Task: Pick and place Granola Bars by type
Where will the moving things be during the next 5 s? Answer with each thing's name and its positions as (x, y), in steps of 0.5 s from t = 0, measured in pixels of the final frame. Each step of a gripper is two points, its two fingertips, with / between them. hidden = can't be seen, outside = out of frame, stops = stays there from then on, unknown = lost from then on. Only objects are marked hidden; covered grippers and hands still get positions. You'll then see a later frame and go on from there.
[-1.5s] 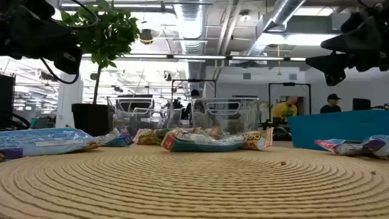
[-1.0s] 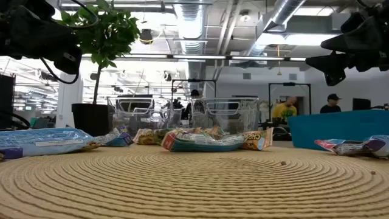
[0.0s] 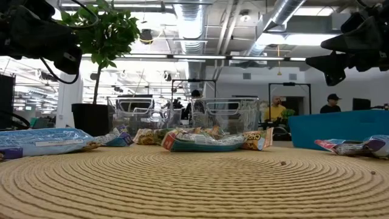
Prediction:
purple and blue granola bar: (111, 139) (111, 139) (111, 139) (111, 139) (111, 139) (111, 139) (111, 139) (111, 139) (109, 139) (111, 137) (130, 106)
orange granola bar: (158, 137) (158, 137) (158, 137) (158, 137) (158, 137) (158, 137) (158, 137) (158, 137) (158, 137) (159, 137) (167, 137)
robot's left gripper: (77, 40)/(71, 35) (79, 37)/(74, 29) (100, 51)/(100, 44) (116, 1)/outside (130, 66)/(132, 63) (100, 114)/(99, 113) (106, 120)/(97, 120) (97, 138)/(84, 140) (91, 147)/(80, 151) (95, 147)/(93, 149) (146, 109)/(150, 110)
robot's right gripper: (320, 48)/(306, 63) (320, 48)/(306, 63) (320, 48)/(306, 63) (317, 20)/(304, 41) outside/(306, 8) outside outside/(278, 11) outside/(278, 11) outside/(277, 8) outside/(276, 7) outside/(273, 6)

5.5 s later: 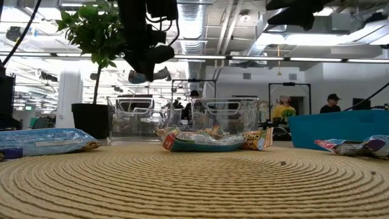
purple and blue granola bar: (149, 75) (144, 95) (143, 131) stops
purple granola bar: (372, 147) (372, 147) (372, 147) (372, 147) (373, 147) (376, 148) (368, 133) (292, 37) hidden hidden hidden
robot's left gripper: (144, 80)/(149, 82) (139, 89)/(146, 90) (168, 84)/(177, 80) (213, 22)/(218, 6) outside outside outside outside outside outside outside
robot's right gripper: (266, 10)/(267, 22) (264, 13)/(267, 25) (283, 11)/(280, 29) outside/(387, 57) outside outside outside (275, 23)/(276, 26) outside outside outside

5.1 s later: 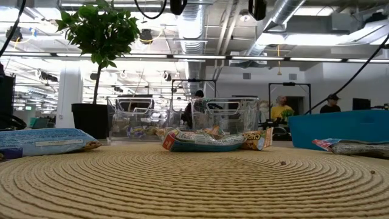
purple granola bar: hidden hidden (168, 64) (144, 89) (143, 131) stops
purple granola bar with light blue back: (44, 142) (44, 142) (44, 142) (44, 142) (44, 142) (44, 142) (44, 142) (42, 142) (38, 138) (50, 136) (110, 81)
robot's left gripper: outside outside (180, 44)/(181, 43) (151, 72)/(153, 72) (158, 69)/(162, 64) (109, 53)/(112, 45) (55, 89)/(56, 87) (53, 127)/(54, 129) (30, 150)/(30, 156) (61, 129)/(63, 130) (120, 69)/(123, 69)
robot's right gripper: outside outside (225, 37)/(233, 49) (229, 41)/(234, 51) (230, 31)/(233, 43) (271, 20)/(269, 33) (284, 23)/(279, 33) (296, 19)/(288, 30) (308, 13)/(297, 25) (305, 11)/(295, 23) (250, 22)/(250, 27)

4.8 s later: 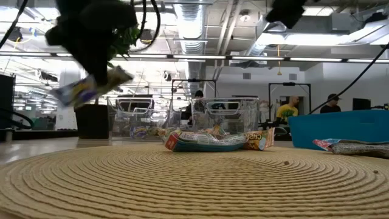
purple granola bar with light blue back: (92, 87) (136, 72) (143, 126) (142, 129) stops
red and yellow granola bar: hidden hidden hidden hidden hidden hidden hidden hidden (344, 74) (339, 86) (330, 111)
robot's left gripper: (102, 83)/(104, 83) (138, 71)/(141, 71) (149, 77)/(156, 77) (159, 75)/(167, 72) outside outside outside outside outside outside outside
robot's right gripper: (272, 10)/(267, 20) (243, 36)/(245, 39) (243, 39)/(245, 42) (242, 30)/(242, 35) (327, 31)/(318, 42) outside outside outside (334, 76)/(334, 79) (335, 87)/(337, 87) (329, 90)/(337, 89)

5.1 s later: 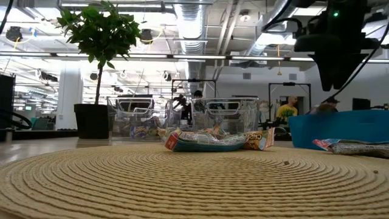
red and white granola bar: (355, 148) (355, 148) (355, 148) (355, 148) (353, 144) (339, 114) (326, 84) hidden hidden hidden hidden
robot's left gripper: outside outside (154, 12)/outside (153, 13)/outside (153, 13)/outside (155, 12)/outside (157, 10)/outside (157, 10)/outside (94, 7)/outside outside outside
robot's right gripper: (327, 90)/(336, 89) (322, 65)/(325, 74) (387, 85)/(365, 93) (383, 137)/(357, 135) (375, 148)/(356, 146) (305, 101)/(305, 101) (320, 78)/(320, 78) (328, 79)/(332, 80) (290, 44)/(292, 58) (296, 9)/(294, 32) (291, 3)/(291, 25)

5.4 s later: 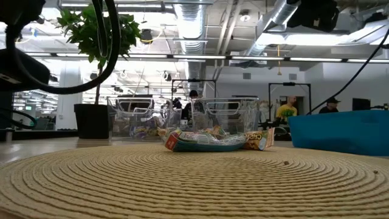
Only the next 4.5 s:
red and blue granola bar: hidden hidden (54, 111) (161, 38) (185, 20) (210, 2) (212, 3) (258, 39) (327, 76) hidden
robot's left gripper: outside outside (21, 96)/(20, 96) (167, 32)/(167, 32) (202, 9)/(202, 9) outside outside (205, 21)/(210, 6) outside outside
robot's right gripper: (291, 4)/(291, 24) (290, 4)/(290, 22) outside/(281, 14) (246, 7)/(254, 21) outside/(236, 12) outside/(225, 1) outside (235, 12)/(236, 16) (321, 75)/(322, 76) (325, 80)/(329, 81)

